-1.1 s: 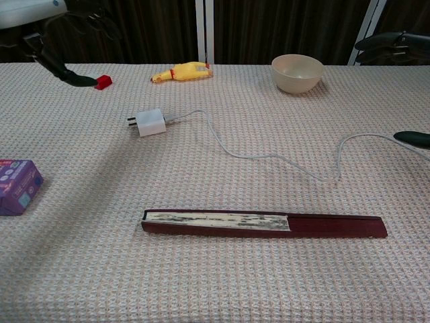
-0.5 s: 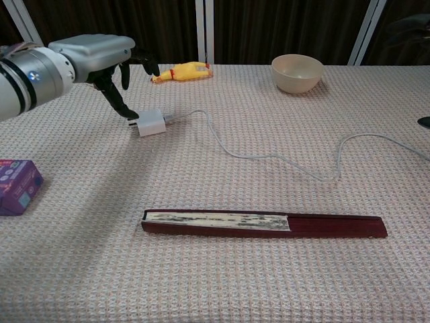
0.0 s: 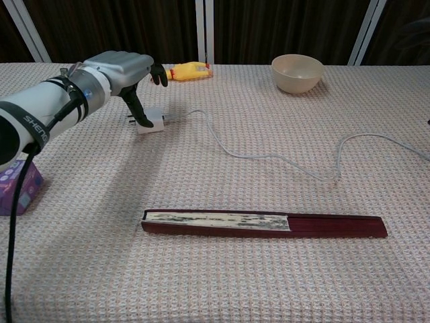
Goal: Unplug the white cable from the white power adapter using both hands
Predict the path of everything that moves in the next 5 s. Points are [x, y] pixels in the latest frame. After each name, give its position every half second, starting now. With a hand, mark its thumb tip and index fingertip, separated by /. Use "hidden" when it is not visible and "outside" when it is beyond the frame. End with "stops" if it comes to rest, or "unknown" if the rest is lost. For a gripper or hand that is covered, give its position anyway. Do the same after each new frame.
white power adapter: [148, 120] [142, 116] [143, 116] [145, 116] [156, 112] [178, 97] [197, 92] [207, 89] [209, 88] [204, 89] [191, 90]
white cable: [293, 162] [290, 161] [290, 161] [291, 161] [295, 167] [304, 179] [311, 182] [315, 183] [316, 184] [316, 185] [320, 185]
left robot hand: [152, 126]/[165, 85] [132, 126]/[144, 92] [140, 125]/[148, 102] [140, 126]/[146, 105] [153, 123]/[156, 101] [175, 110]/[180, 83] [194, 105]/[197, 77] [205, 102]/[206, 74] [208, 102]/[209, 73] [202, 103]/[204, 74] [189, 104]/[191, 76]
right robot hand: [428, 122]/[398, 32] [429, 124]/[402, 34] [429, 127]/[408, 36] [429, 127]/[410, 37] outside [323, 73]/[308, 42] [263, 84]/[260, 62] [237, 94]/[239, 78] [230, 95]/[234, 84] [232, 94]/[236, 85] [243, 92]/[248, 83]

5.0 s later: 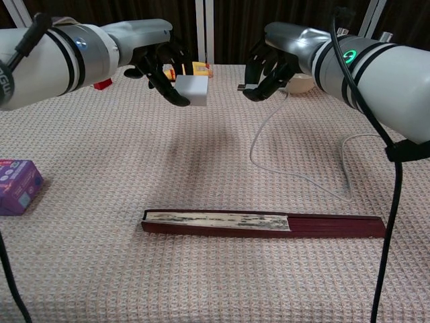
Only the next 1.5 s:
white power adapter: [191, 90] [152, 109] [141, 115] [139, 116]
left robot hand: [189, 104]/[191, 76] [148, 120]/[153, 96] [98, 89]/[109, 53] outside
right robot hand: [243, 92]/[248, 83] [258, 98]/[262, 90] [270, 91]/[270, 67] outside

